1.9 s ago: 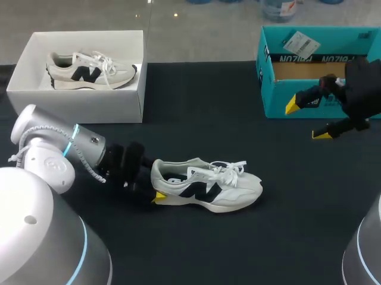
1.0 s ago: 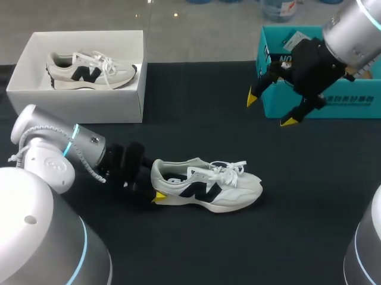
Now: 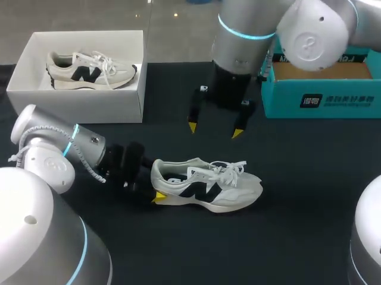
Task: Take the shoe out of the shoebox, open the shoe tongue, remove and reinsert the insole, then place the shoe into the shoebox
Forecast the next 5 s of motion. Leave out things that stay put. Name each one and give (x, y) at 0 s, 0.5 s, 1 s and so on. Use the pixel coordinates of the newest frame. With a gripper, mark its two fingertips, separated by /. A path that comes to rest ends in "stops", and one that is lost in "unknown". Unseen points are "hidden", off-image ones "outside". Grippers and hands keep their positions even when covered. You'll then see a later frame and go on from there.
robot's right gripper: (195, 130)/(230, 135) (191, 140)/(227, 145) (187, 152)/(221, 155) (183, 169)/(216, 170) (186, 175)/(217, 173) (184, 178)/(214, 174) (191, 179)/(220, 173) (199, 172)/(210, 171) (211, 166)/(212, 166) (240, 172)/(241, 172) (250, 183)/(251, 184)

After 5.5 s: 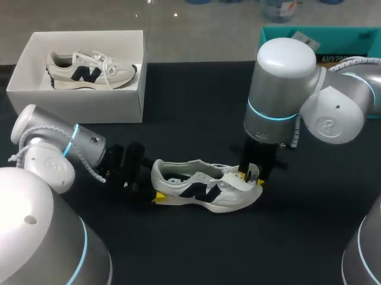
robot's right gripper: (247, 180)/(256, 183) (221, 157)/(253, 165) (195, 143)/(227, 141) (188, 152)/(212, 141) (192, 147)/(207, 130) (193, 140)/(196, 128) (192, 133)/(192, 133) (190, 147)/(190, 147) (187, 155)/(187, 155) (188, 166)/(188, 166) (197, 172)/(197, 172)

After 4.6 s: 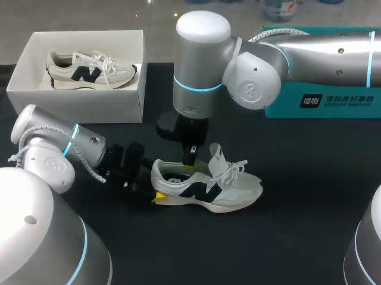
robot's right gripper: (189, 169)/(189, 169) (198, 173)/(198, 173) (198, 183)/(198, 183) (192, 189)/(194, 181) (193, 189)/(193, 188) (191, 188)/(191, 188) (199, 179)/(199, 179) (196, 182)/(196, 182) (190, 188)/(192, 180) (191, 191)/(193, 180) (190, 191)/(192, 186)

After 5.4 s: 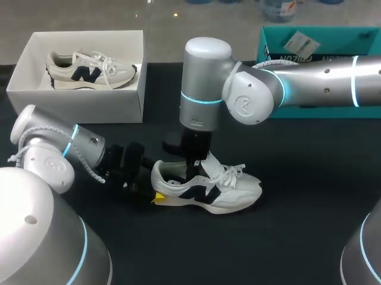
black insole with white logo: (205, 190) (205, 190) (206, 187) (205, 183) (203, 178) (202, 177) (202, 178) (194, 172) (190, 170) (187, 167) (181, 160)
robot's right gripper: (191, 189)/(191, 188) (191, 188)/(192, 188) (196, 181)/(196, 181) (202, 172)/(202, 172) (191, 160)/(191, 160) (186, 165)/(187, 160) (190, 167)/(190, 166) (182, 155)/(182, 155) (180, 158)/(179, 151) (180, 162)/(179, 154) (174, 155)/(174, 154)

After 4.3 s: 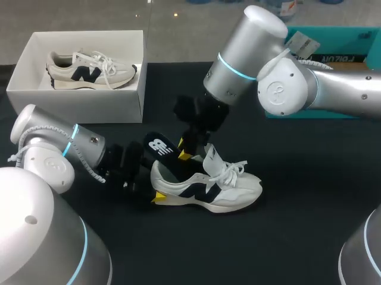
black insole with white logo: (190, 170) (184, 163) (178, 155) (175, 145) (174, 141) (188, 113) (205, 91) (210, 85) (223, 89) (233, 100) (243, 106)
robot's right gripper: (182, 158)/(181, 151) (178, 160)/(178, 160) (170, 144)/(170, 143) (170, 134)/(169, 133) (169, 130)/(168, 130) (186, 102)/(185, 101) (207, 74)/(207, 74) (211, 75)/(211, 75) (225, 75)/(225, 75) (237, 85)/(237, 84) (248, 92)/(248, 92)

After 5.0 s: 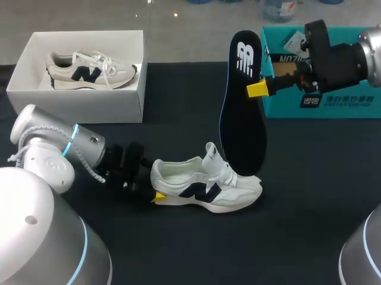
robot's left gripper: (166, 177)/(165, 198) (166, 177)/(165, 198) (166, 177)/(165, 198) (166, 176)/(165, 198) (166, 177)/(163, 201) (165, 174)/(162, 199) (162, 174)/(159, 199) (161, 166)/(158, 191) (165, 155)/(159, 180) (163, 155)/(158, 180) (160, 152)/(154, 177)

